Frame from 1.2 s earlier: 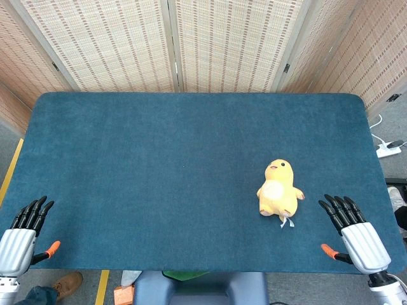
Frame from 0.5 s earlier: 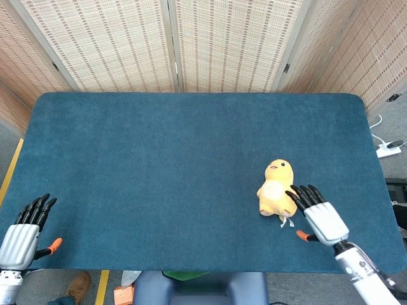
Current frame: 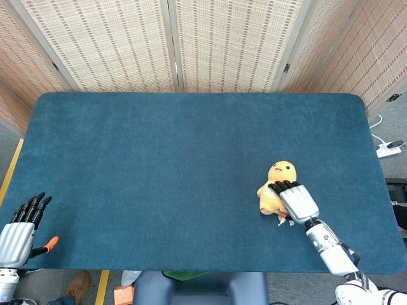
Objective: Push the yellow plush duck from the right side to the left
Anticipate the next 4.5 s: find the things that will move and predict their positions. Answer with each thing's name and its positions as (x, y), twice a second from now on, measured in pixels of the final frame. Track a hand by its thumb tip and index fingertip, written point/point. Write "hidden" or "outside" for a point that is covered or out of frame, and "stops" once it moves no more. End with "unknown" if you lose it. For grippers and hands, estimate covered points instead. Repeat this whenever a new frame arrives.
yellow plush duck: (279, 191) (246, 190) (181, 204) (170, 200) (169, 202) (169, 202) (169, 202) (161, 203) (120, 202) (106, 213)
left robot hand: (57, 238)/(52, 197) (58, 239)/(53, 198) (59, 240)/(54, 199) (60, 241)/(57, 200) (75, 242)/(75, 202) (134, 241)/(147, 204) (178, 232)/(198, 199) (169, 227)/(183, 203) (128, 228)/(139, 205) (113, 236)/(128, 205)
right robot hand: (279, 212)/(269, 186) (251, 213)/(239, 190) (193, 227)/(175, 205) (183, 225)/(160, 196) (217, 235)/(198, 200) (300, 238)/(298, 195) (320, 245)/(324, 200) (318, 251)/(318, 205) (311, 253)/(308, 208) (302, 255)/(296, 210)

